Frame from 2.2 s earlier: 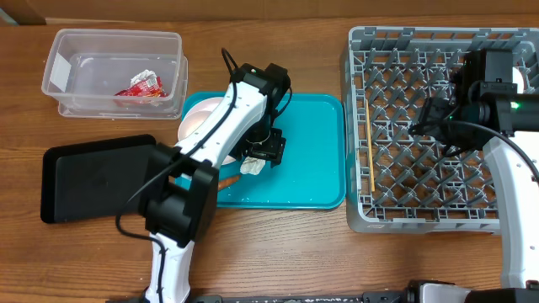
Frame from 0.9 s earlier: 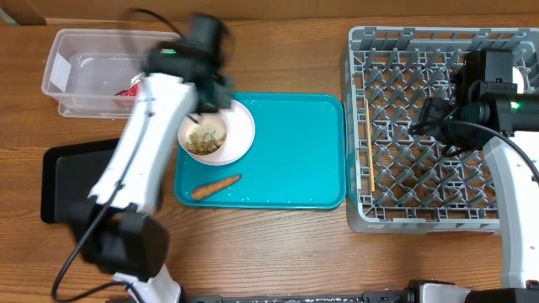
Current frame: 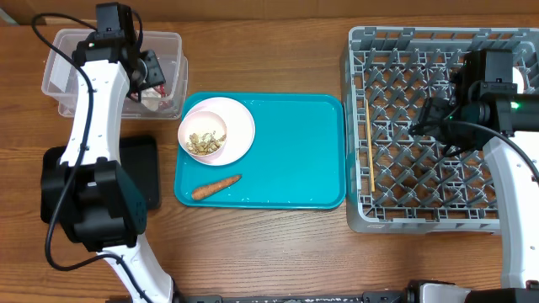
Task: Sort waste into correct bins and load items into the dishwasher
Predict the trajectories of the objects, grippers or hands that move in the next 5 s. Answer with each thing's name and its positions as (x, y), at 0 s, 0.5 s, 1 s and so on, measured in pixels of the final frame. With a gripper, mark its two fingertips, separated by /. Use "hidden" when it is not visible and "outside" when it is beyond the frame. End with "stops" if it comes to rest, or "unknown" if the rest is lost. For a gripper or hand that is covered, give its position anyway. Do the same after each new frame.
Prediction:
crumpled white napkin: (152, 98) (144, 88) hidden hidden (144, 88) stops
small pink bowl: (202, 133) (202, 133) (202, 133) (202, 133) (202, 133) (208, 134) (202, 135) (176, 136) (142, 140) (136, 153) (132, 154)
rice and peanut shell scraps: (205, 142) (205, 142) (205, 142) (205, 142) (205, 142) (210, 142) (204, 142) (177, 143) (139, 147) (129, 164) (122, 179)
robot's left gripper: (137, 87)/(157, 80) (133, 123)/(158, 112) (155, 118)/(182, 110) (200, 112)/(228, 107) (221, 126)/(246, 122) (229, 135)/(238, 133) (230, 138)/(230, 138) (184, 121)/(185, 121) (153, 124)/(153, 124) (141, 140)/(141, 140) (125, 142)/(125, 142)
robot's right gripper: (420, 124)/(449, 132) (382, 109)/(410, 113) (340, 113)/(368, 110) (355, 126)/(386, 123) (404, 126)/(438, 133) stops

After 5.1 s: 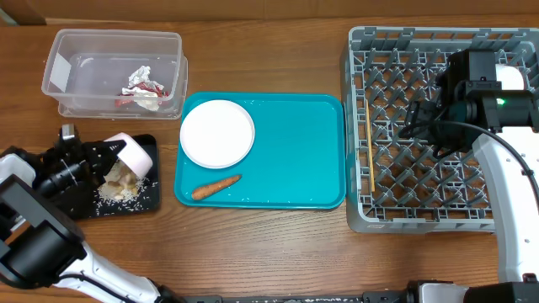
small pink bowl: (131, 154) (135, 154) (132, 148) (141, 137) (174, 120) (237, 104) (276, 122) (284, 138) (286, 137) (288, 136) (291, 136)
robot's left gripper: (126, 143)/(126, 143) (125, 138)/(125, 138) (125, 138)/(125, 138) (123, 137)/(123, 137) (165, 117)/(165, 117) (248, 102)/(248, 102) (302, 130)/(302, 130) (290, 139)/(304, 144) (235, 120)/(253, 120) (157, 115)/(182, 109) (156, 116)/(183, 109)
robot's right gripper: (407, 128)/(441, 135) (407, 127)/(441, 135) (407, 127)/(441, 135) (406, 127)/(441, 135) (406, 128)/(441, 135) (406, 128)/(441, 136) (407, 128)/(441, 136) (406, 129)/(441, 137) (394, 116)/(427, 124) (318, 114)/(349, 109) (304, 130)/(331, 128)

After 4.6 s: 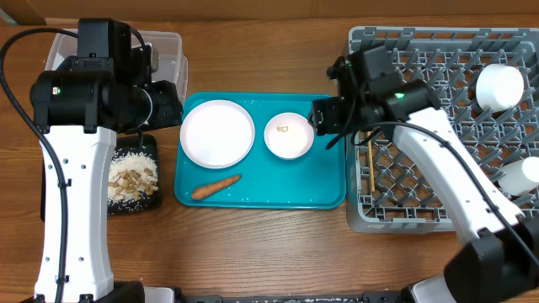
small pink bowl: (289, 136) (292, 136) (297, 131) (430, 54) (469, 72) (464, 85) (455, 86) (449, 89) hidden (380, 102) (425, 86)
robot's right gripper: (311, 121)/(341, 116) (302, 139)/(326, 137) (322, 133)/(322, 133) (461, 69)/(461, 69) (487, 89)/(487, 89) (474, 102)/(474, 102) (464, 104)/(464, 104) (456, 112)/(456, 112) (461, 104)/(461, 104) (418, 112)/(418, 112) (401, 109)/(401, 109)

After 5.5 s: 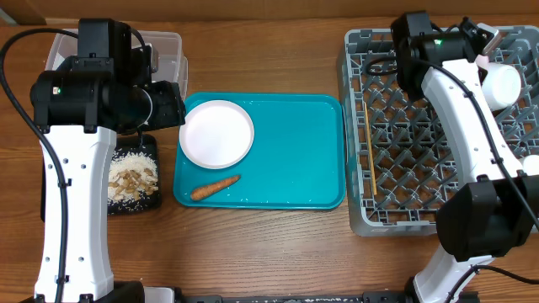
small pink bowl: (473, 68) (471, 83) (468, 98) (466, 109) hidden hidden hidden (438, 122) stops
pale pink plate: (217, 134) (217, 134) (217, 134) (217, 134) (217, 134) (217, 134) (217, 134) (217, 134) (241, 136) (320, 82) (432, 35)
robot's left gripper: (153, 117)/(184, 110) (153, 116)/(184, 109) (153, 116)/(184, 109) (153, 116)/(184, 109) (152, 117)/(186, 109) (153, 124)/(189, 116) (125, 140)/(164, 127) (109, 144)/(147, 127) (109, 144)/(148, 127) (109, 142)/(148, 125) (108, 139)/(147, 121)
robot's right gripper: (485, 85)/(485, 85) (505, 110)/(505, 110) (489, 127)/(490, 127) (449, 127)/(468, 135) (432, 120)/(463, 132) (349, 104)/(388, 106) (257, 129)/(290, 119) (241, 144)/(263, 140) (269, 141)/(269, 141) (356, 69)/(356, 69) (488, 51)/(488, 51)

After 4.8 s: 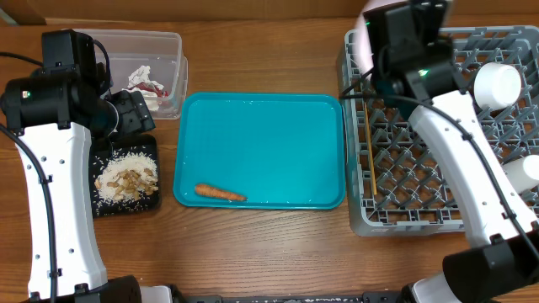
pale pink plate: (392, 35) (465, 41) (433, 68) (411, 80) stops
small carrot: (220, 193) (220, 193) (220, 193) (220, 193) (220, 193) (220, 193) (220, 193) (220, 193) (220, 193) (221, 191) (209, 180)
robot's left gripper: (108, 139)/(147, 121) (108, 138)/(148, 121) (110, 138)/(149, 120) (110, 138)/(150, 119) (109, 141)/(152, 121) (165, 176)/(204, 156) (219, 194)/(251, 171) (213, 204)/(241, 176) (207, 201)/(233, 174) (215, 195)/(226, 184) (208, 188)/(213, 183)
robot's right gripper: (444, 46)/(444, 46) (487, 62)/(487, 63) (452, 80)/(452, 80) (392, 86)/(418, 86) (346, 109)/(377, 107) (341, 120)/(374, 120) (377, 117)/(414, 123) stops

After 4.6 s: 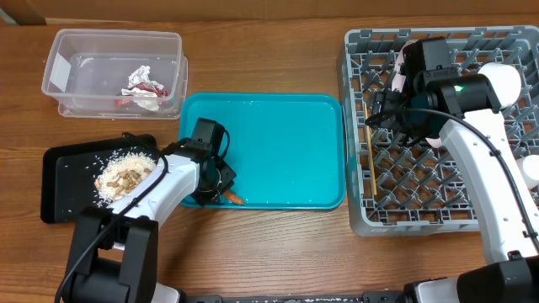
small carrot: (221, 191) (205, 178) (131, 170) (114, 175) (111, 183) (109, 188) hidden hidden (105, 183) stops
robot's left gripper: (217, 193)/(224, 187) (200, 177)/(205, 172) (114, 161)/(118, 155) (106, 185)/(111, 180) (101, 175)/(115, 158) (167, 145)/(206, 137) (167, 167)/(212, 162) (148, 194)/(198, 194) (146, 216)/(196, 216) stops
robot's right gripper: (376, 118)/(413, 123) (376, 118)/(413, 123) (376, 118)/(413, 124) (377, 121)/(414, 126) (375, 116)/(414, 122) (345, 107)/(385, 108) (359, 137)/(402, 139) (394, 167)/(444, 163) (393, 197)/(442, 194) (398, 194)/(448, 192) (392, 176)/(439, 170)

